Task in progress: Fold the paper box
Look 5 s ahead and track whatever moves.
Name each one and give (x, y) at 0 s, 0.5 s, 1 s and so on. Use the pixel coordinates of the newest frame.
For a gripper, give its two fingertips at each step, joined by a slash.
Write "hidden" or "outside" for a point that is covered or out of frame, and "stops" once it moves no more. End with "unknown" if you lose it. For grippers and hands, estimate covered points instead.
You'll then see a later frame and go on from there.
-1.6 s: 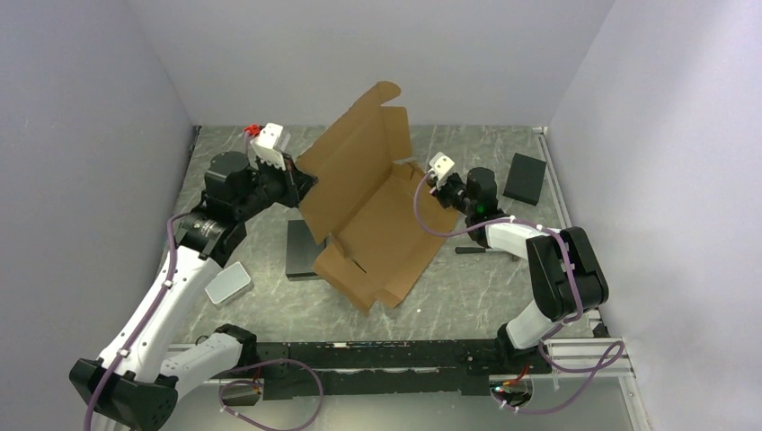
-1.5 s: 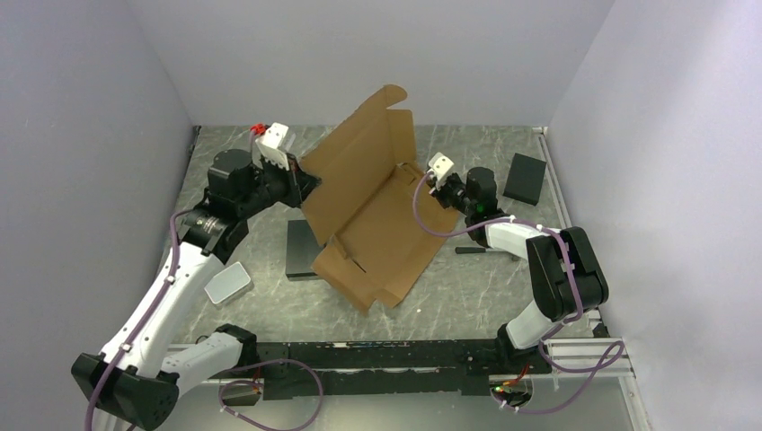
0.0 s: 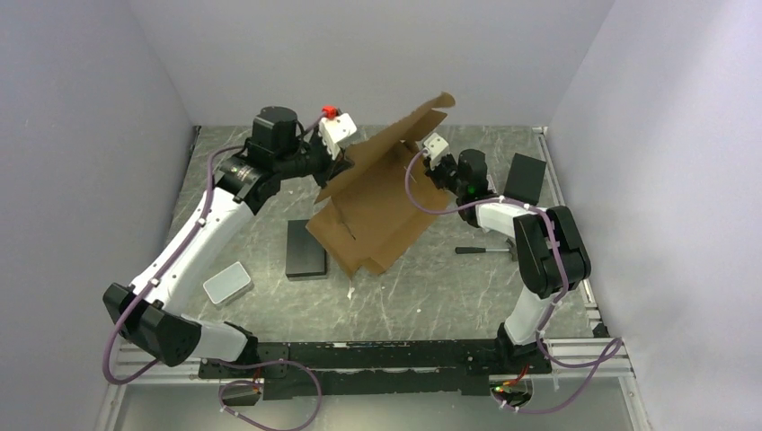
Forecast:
brown cardboard box: (380, 189) (384, 196) (388, 203) (389, 205) (389, 205) (387, 208) (386, 209) (386, 208) stops
robot's right gripper: (423, 163)/(424, 162) (427, 173)/(432, 168) (439, 191)/(453, 173) (448, 230)/(455, 201) (438, 276)/(429, 250) (415, 273)/(405, 250) (420, 268)/(413, 250) (437, 253)/(434, 239) (447, 245)/(445, 234) (441, 237)/(439, 229) (433, 243)/(430, 235)

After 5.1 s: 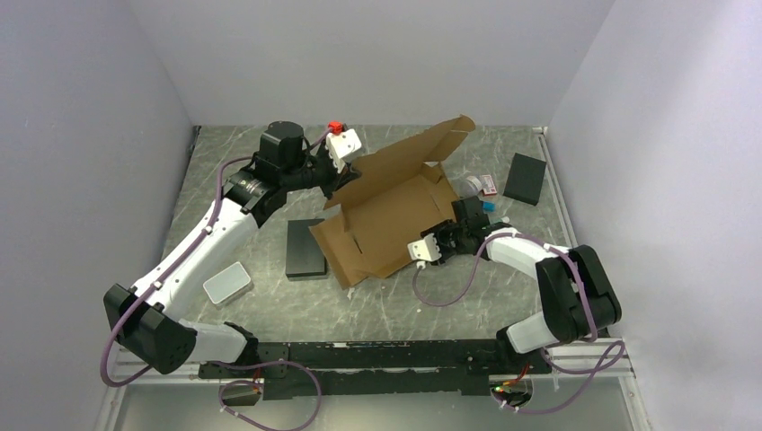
brown cardboard box: (391, 204) (393, 206) (395, 209) (396, 211) (397, 209) (398, 207) (390, 188) (393, 185) (395, 188) stops
robot's right gripper: (434, 245)/(430, 232) (441, 240)/(442, 216) (457, 236)/(464, 215) (471, 228)/(478, 222) (471, 229)/(477, 226) (469, 223)/(469, 223) (456, 204)/(456, 204) (446, 203)/(446, 203) (446, 205)/(447, 204) (450, 204)/(455, 197) (463, 196)/(479, 180)

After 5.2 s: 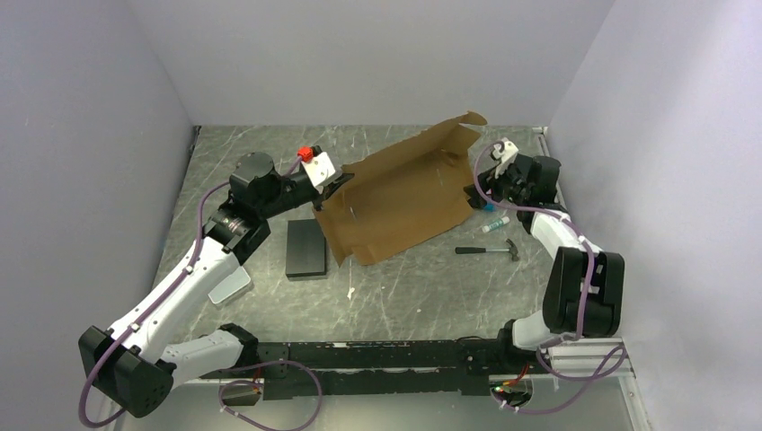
brown cardboard box: (399, 192) (399, 192) (395, 195) (394, 193) (392, 190) (393, 188) (395, 193) (396, 202) (396, 212) (398, 218) (402, 217)
robot's left gripper: (354, 174)/(354, 174) (354, 174)/(354, 174) (349, 171)/(349, 171) (347, 170)/(347, 170) (348, 172)/(348, 172) (350, 167)/(350, 167) (362, 180)/(362, 180) (366, 194)/(366, 194) (370, 204)/(370, 204) (372, 213)/(372, 213) (375, 219)/(375, 219)
robot's right gripper: (465, 187)/(482, 174) (470, 170)/(471, 170) (470, 188)/(470, 188) (466, 193)/(466, 193) (456, 188)/(456, 188) (450, 176)/(450, 176) (451, 188)/(451, 188) (452, 197)/(453, 197) (449, 203)/(450, 202) (445, 210)/(447, 208) (443, 218)/(447, 213)

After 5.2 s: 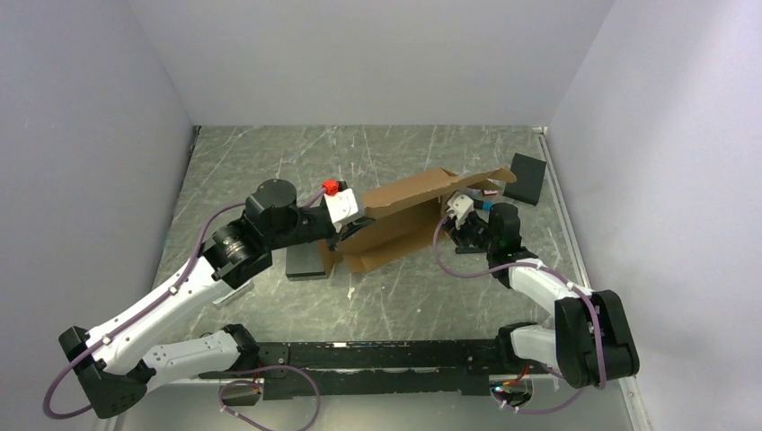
brown cardboard box: (404, 217) (404, 217) (401, 217) (399, 219) (397, 221) (396, 222) (396, 223) (396, 223) (396, 225) (395, 226) (404, 197)
robot's left gripper: (375, 220)/(375, 220) (374, 219)/(374, 219) (374, 218)/(374, 218) (369, 222)/(369, 222) (364, 225)/(364, 225) (363, 226)/(363, 226) (363, 227)/(363, 227) (362, 228)/(362, 228) (360, 229)/(360, 229) (350, 219)/(350, 219) (348, 177)/(348, 177)
robot's right gripper: (442, 224)/(447, 217) (448, 224)/(454, 215) (452, 223)/(452, 223) (447, 227)/(447, 227) (450, 230)/(451, 227) (450, 233)/(458, 219) (449, 233)/(460, 215) (444, 231)/(455, 213) (442, 232)/(455, 209) (457, 242)/(468, 217) (462, 203)/(484, 190)

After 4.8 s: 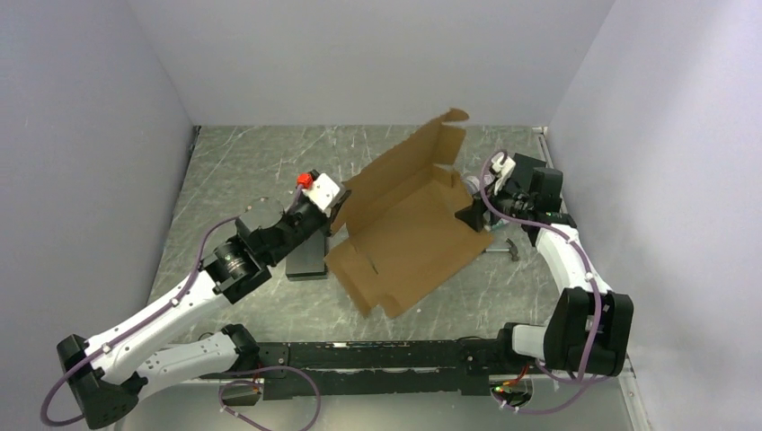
brown cardboard box: (406, 215) (400, 157) (384, 132) (381, 114) (393, 117) (397, 137) (398, 173) (384, 171) (389, 175) (382, 169) (376, 170)
robot's left gripper: (350, 189)/(350, 189) (345, 164)/(345, 164) (337, 157)/(337, 157) (335, 158)/(335, 158) (325, 156)/(325, 156) (313, 159)/(313, 159) (299, 185)/(334, 208) (280, 198)/(318, 211) (253, 181)/(279, 176) (254, 148)/(274, 155) (275, 156)/(281, 161)
robot's right gripper: (457, 213)/(473, 196) (465, 200)/(488, 197) (444, 193)/(461, 195) (437, 170)/(449, 165) (437, 165)/(444, 159) (450, 154)/(450, 153) (456, 171)/(456, 171) (456, 180)/(456, 179) (462, 183)/(462, 183) (468, 170)/(468, 169) (469, 167)/(469, 166)

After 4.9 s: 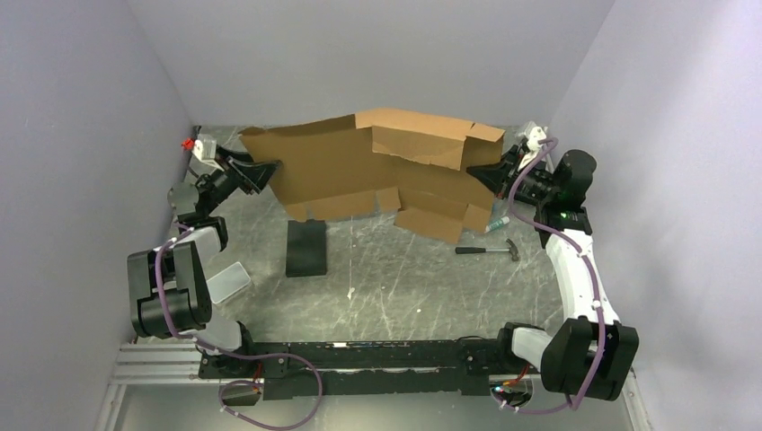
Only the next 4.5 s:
brown cardboard box: (375, 170) (387, 170) (385, 187) (385, 189) (383, 190) (381, 191) stops
robot's left gripper: (272, 154)/(280, 161) (302, 167)/(302, 167) (311, 180)/(311, 180) (316, 189)/(316, 189) (319, 192)/(319, 192) (319, 193)/(319, 193) (319, 192)/(319, 192) (320, 192)/(320, 192) (316, 190)/(322, 194) (320, 188)/(320, 188)
robot's right gripper: (469, 167)/(469, 167) (467, 166)/(467, 166) (452, 180)/(453, 180) (454, 182)/(478, 163) (441, 180)/(459, 145) (417, 179)/(424, 147) (428, 144)/(429, 140) (434, 124)/(434, 124) (435, 128)/(435, 128) (442, 124)/(443, 124)

